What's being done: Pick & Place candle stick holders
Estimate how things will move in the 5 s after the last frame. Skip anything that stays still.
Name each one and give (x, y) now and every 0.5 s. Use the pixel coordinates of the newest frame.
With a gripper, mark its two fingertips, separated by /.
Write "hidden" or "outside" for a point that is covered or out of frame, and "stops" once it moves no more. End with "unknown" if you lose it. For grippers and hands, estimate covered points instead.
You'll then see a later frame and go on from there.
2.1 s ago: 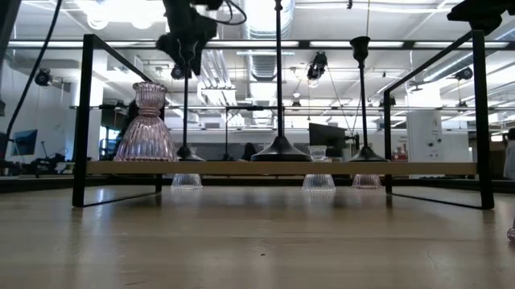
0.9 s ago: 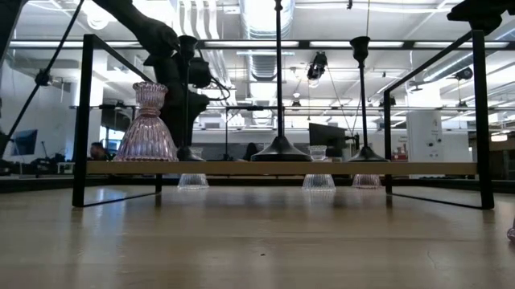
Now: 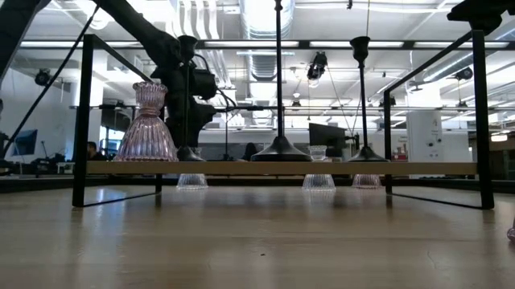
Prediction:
clear ribbed glass candlestick holder: (192, 168) (179, 149) (180, 104) (200, 46) (222, 24) (239, 9) (238, 25) (234, 50) (227, 83) (222, 107) (220, 107)
robot's left gripper: (184, 155)/(189, 153) (180, 149)/(181, 149) (171, 96)/(172, 95) (184, 12)/(184, 11) outside outside (221, 6)/(220, 5) (225, 30)/(224, 29) (223, 63)/(222, 63) (220, 84)/(219, 84) (218, 85)/(217, 85)

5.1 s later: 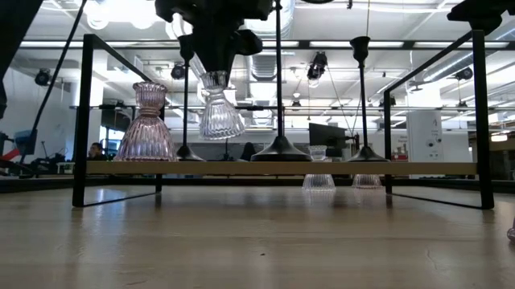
clear ribbed glass candlestick holder: (220, 106) (216, 110) (213, 113) (209, 123) (208, 127) (210, 127) (212, 128) (208, 128) (212, 128) stops
robot's left gripper: (218, 83)/(216, 83) (211, 85)/(210, 85) (213, 88)/(211, 88) (210, 101)/(208, 101) (212, 102)/(208, 101) (215, 102)/(211, 101) (217, 103)/(213, 102) (222, 104)/(213, 102) (225, 103)/(216, 102) (227, 103)/(219, 103) (228, 99)/(220, 98)

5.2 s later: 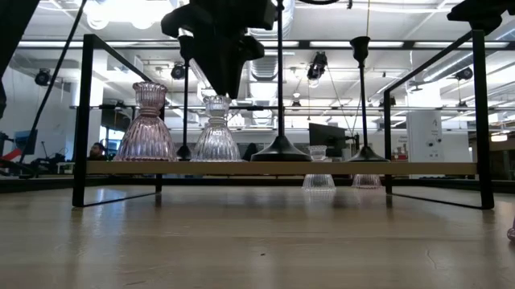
robot's left gripper: (229, 94)/(221, 93) (226, 78)/(219, 76) (232, 32)/(227, 30) outside outside outside outside outside outside (76, 8)/(70, 2) (79, 9)/(74, 3)
robot's right gripper: (451, 13)/(448, 17) (451, 13)/(448, 17) (451, 13)/(448, 17) (451, 13)/(448, 17) (451, 13)/(448, 17) (448, 8)/(444, 12) outside outside outside outside outside

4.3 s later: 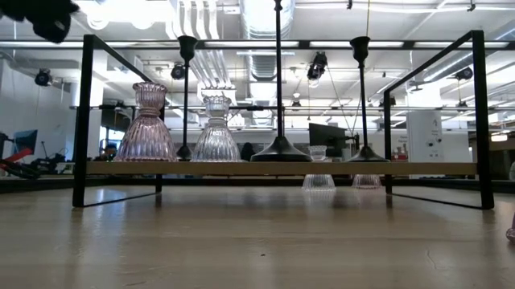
pink ribbed glass candlestick holder: (513, 225) (513, 225) (513, 225) (513, 225) (513, 225) (513, 225) (513, 225) (512, 215) (513, 202) (494, 110) (452, 40)
robot's left gripper: (77, 9)/(71, 4) (76, 5)/outside (80, 9)/(75, 4) (87, 17)/(84, 13) stops

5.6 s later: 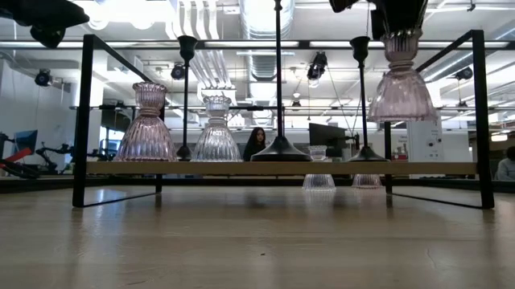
pink ribbed glass candlestick holder: (402, 76) (400, 96) (403, 115) (402, 119) (402, 121) (402, 121) (402, 122) (402, 123) (397, 124) stops
robot's right gripper: (401, 51)/(401, 52) (404, 74)/(405, 75) (403, 90)/(404, 90) (400, 94)/(401, 94) (402, 97)/(403, 99) (397, 97)/(400, 104) (400, 99)/(403, 104) (392, 91)/(395, 97) (393, 72)/(398, 81) outside outside

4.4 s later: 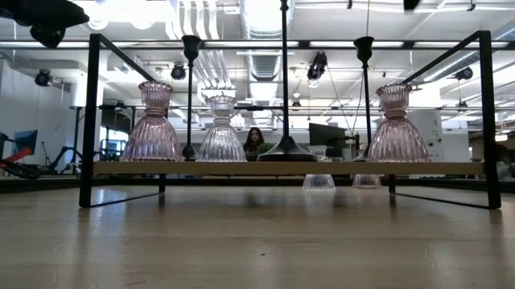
clear ribbed glass candlestick holder: (319, 168) (319, 168) (319, 168) (319, 168) (319, 168) (319, 168) (319, 168) (318, 147) (315, 112) (314, 86) (319, 97)
robot's right gripper: (409, 0)/(410, 15) outside (326, 45)/(328, 48) (327, 94)/(328, 96) (317, 122)/(319, 124) (320, 146)/(322, 148) (318, 158)/(320, 159) (322, 150)/(322, 150) (322, 85)/(322, 85) (319, 68)/(319, 69) (323, 78)/(322, 78)

